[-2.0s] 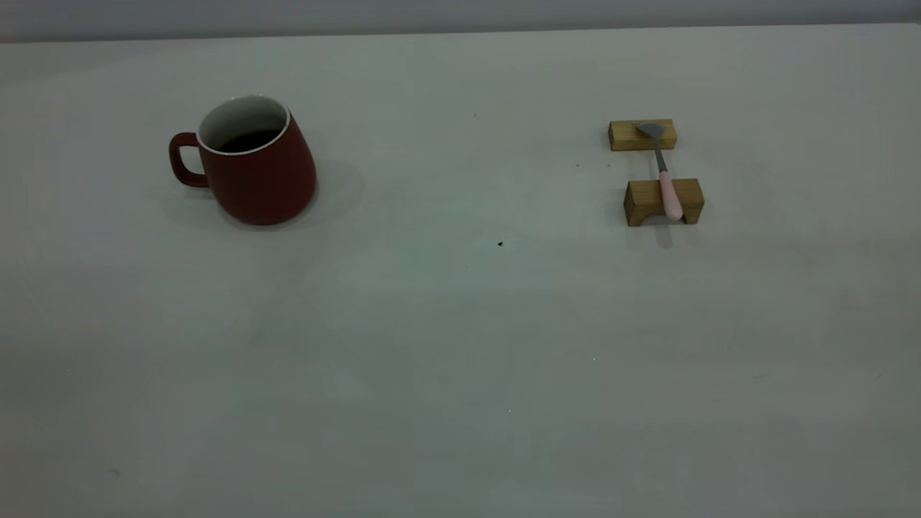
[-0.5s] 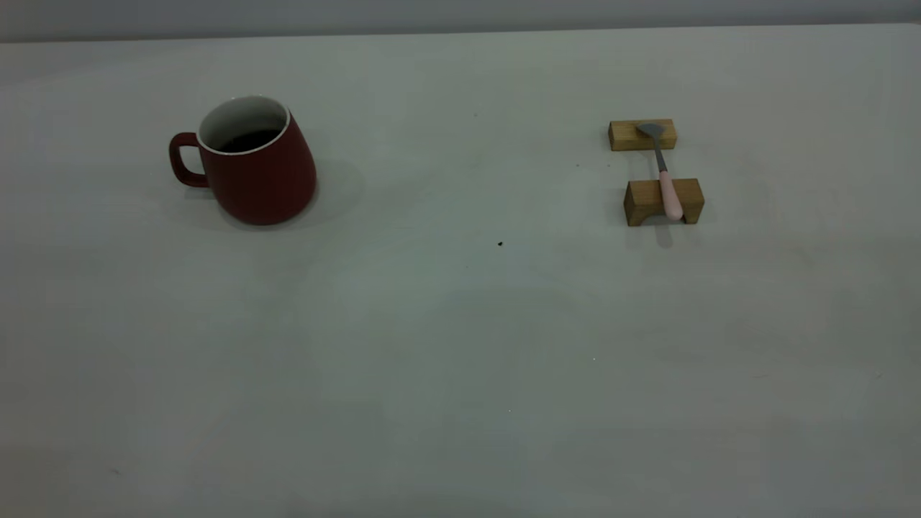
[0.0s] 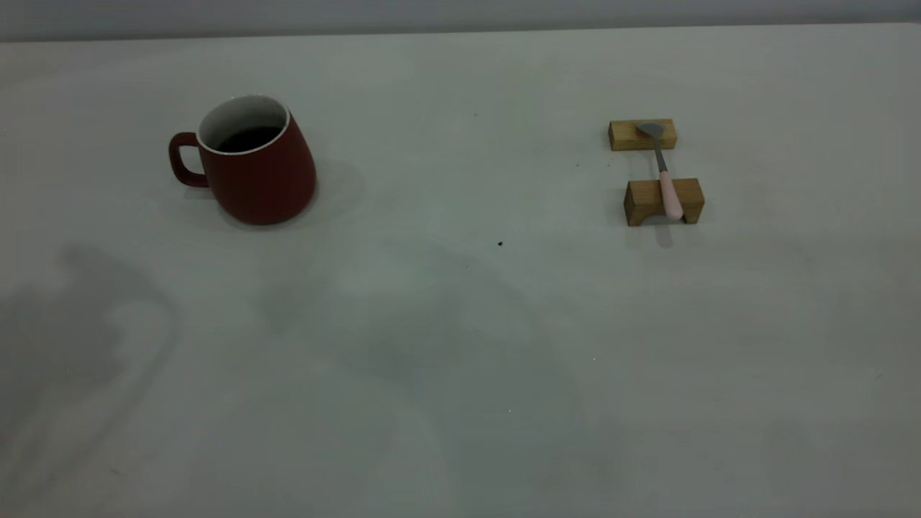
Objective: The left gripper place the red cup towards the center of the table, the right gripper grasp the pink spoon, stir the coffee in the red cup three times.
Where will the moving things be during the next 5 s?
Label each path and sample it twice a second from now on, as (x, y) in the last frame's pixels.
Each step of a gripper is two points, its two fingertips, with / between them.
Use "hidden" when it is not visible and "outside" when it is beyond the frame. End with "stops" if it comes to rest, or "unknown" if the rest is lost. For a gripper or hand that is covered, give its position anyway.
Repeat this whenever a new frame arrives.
red cup: (250, 160) (250, 160) (250, 160) (267, 162) (305, 166) (380, 177) (418, 184) stops
robot's left gripper: outside (74, 71)/(93, 118) (162, 105)/(151, 154) (199, 122)/(185, 167) (240, 145)/(236, 161) (337, 159)/(333, 176) (372, 143)/(367, 189) outside outside outside outside

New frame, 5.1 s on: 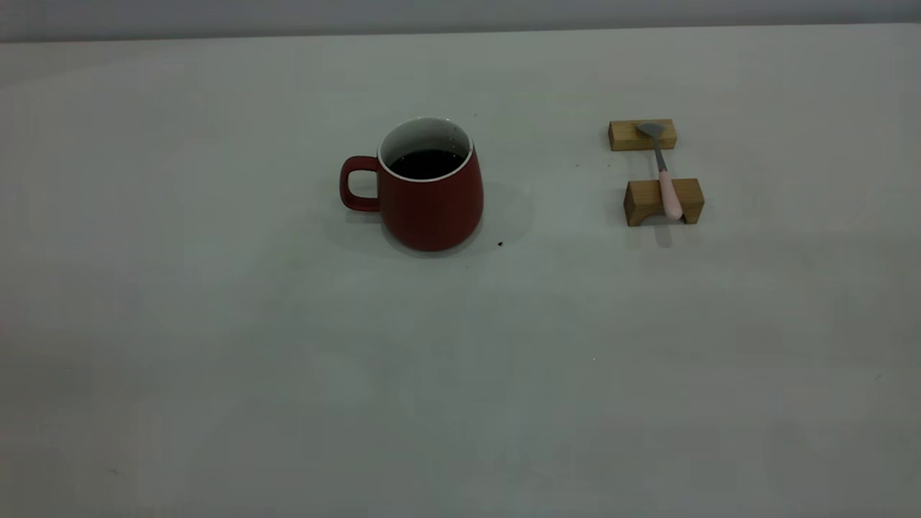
pink-handled spoon: (662, 171) (662, 171) (662, 171) (662, 171) (662, 171) (662, 171) (662, 171) (670, 168) hidden (409, 9) (411, 69)
robot's right gripper: outside outside outside outside (732, 119)/(809, 108) (658, 175)/(723, 163) (646, 209)/(705, 200) (682, 210)/(696, 207) (565, 28)/(581, 38) outside (350, 48)/(345, 59)

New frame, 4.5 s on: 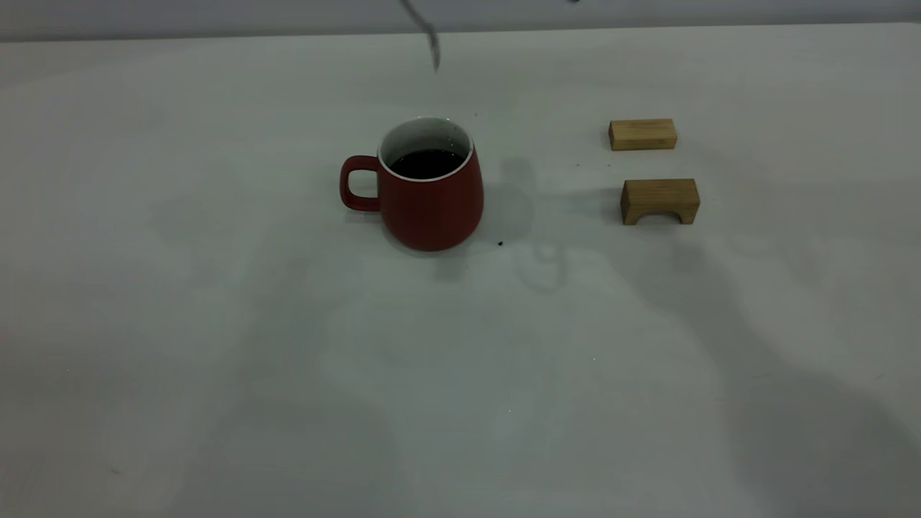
pink-handled spoon: (409, 9) (411, 72) (411, 125) (400, 126) (398, 135) (407, 141) (409, 132) (410, 160) (399, 161) stops
robot's right gripper: outside (350, 52)/(345, 63) (379, 62)/(375, 72) (357, 56)/(354, 69) (344, 55)/(342, 69) (347, 75)/(345, 88) (357, 78)/(358, 93) (356, 96)/(364, 130) outside/(433, 49) outside outside

